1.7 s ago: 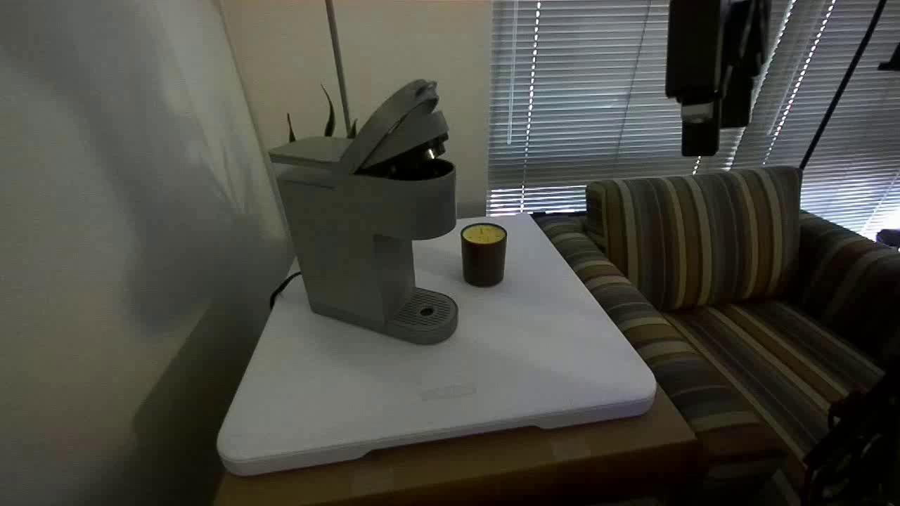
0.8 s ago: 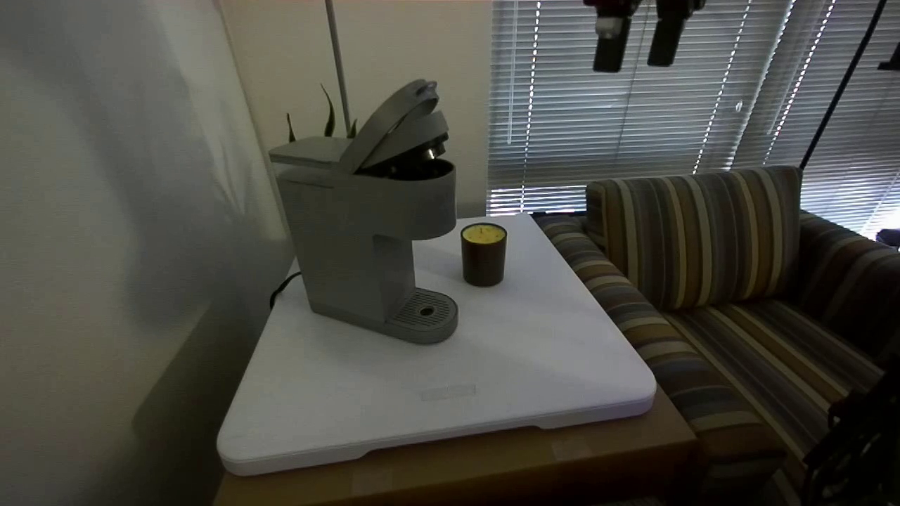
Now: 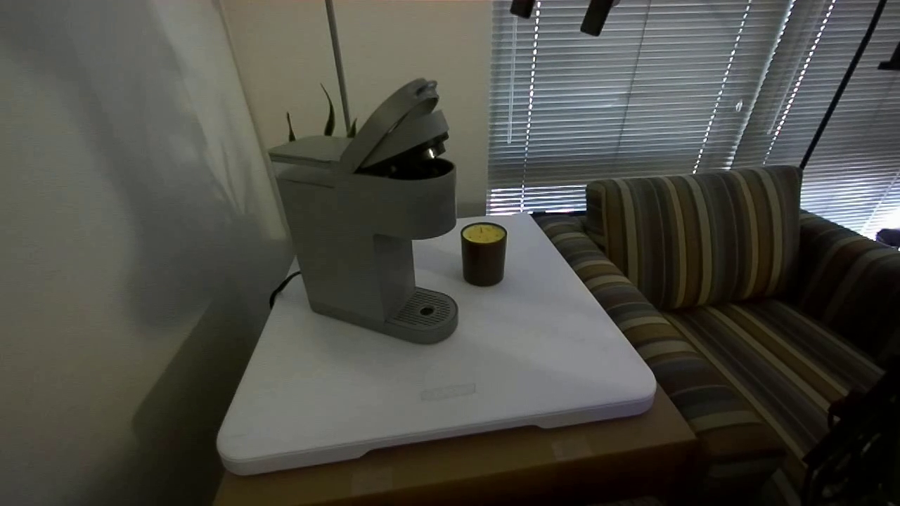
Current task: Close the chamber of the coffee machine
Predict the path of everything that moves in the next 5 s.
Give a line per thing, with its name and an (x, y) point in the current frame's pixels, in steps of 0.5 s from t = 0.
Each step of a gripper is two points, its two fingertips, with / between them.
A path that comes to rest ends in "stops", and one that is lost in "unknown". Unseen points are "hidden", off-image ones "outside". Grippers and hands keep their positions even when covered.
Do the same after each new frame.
gripper: (585, 34)/(522, 18) (530, 21)/outside (479, 48)/(409, 15) (482, 24)/outside (436, 38)/outside (398, 55)/(342, 15) (372, 34)/(349, 16) (363, 56)/(363, 56) (399, 81)/(398, 81) (426, 87)/(425, 87) (446, 124)/(446, 124)

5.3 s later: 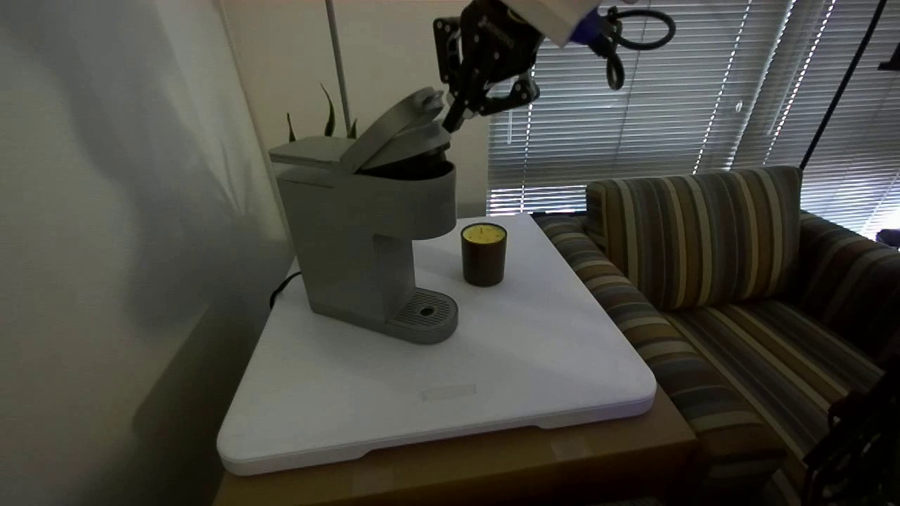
grey coffee machine: (368, 225) (368, 225) (368, 225) (368, 225) (368, 225) (368, 225) (373, 228) (378, 232) (382, 235) stops
grey coffee machine lid: (399, 134) (399, 134) (399, 134) (399, 134) (401, 138) (402, 143) (404, 148) (406, 154) (410, 158) (419, 159) (426, 160)
gripper: (451, 129)/(450, 128) (439, 55)/(438, 55) (444, 57)/(443, 56) (422, 59)/(422, 59) (419, 74)/(418, 73) (423, 105)/(422, 104) (431, 123)/(430, 122) (431, 126)/(430, 126) (433, 145)/(433, 144) (461, 162)/(460, 162) (471, 151)/(470, 150)

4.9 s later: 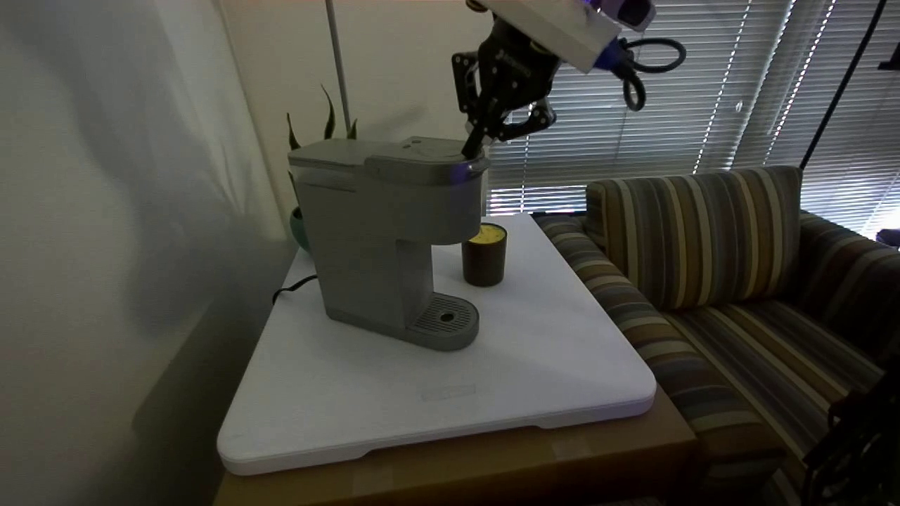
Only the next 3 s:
gripper: (470, 156)/(470, 155) (460, 135)/(460, 134) (455, 98)/(455, 98) (468, 42)/(467, 41) (467, 15)/(466, 14) (482, 11)/outside (499, 1)/outside

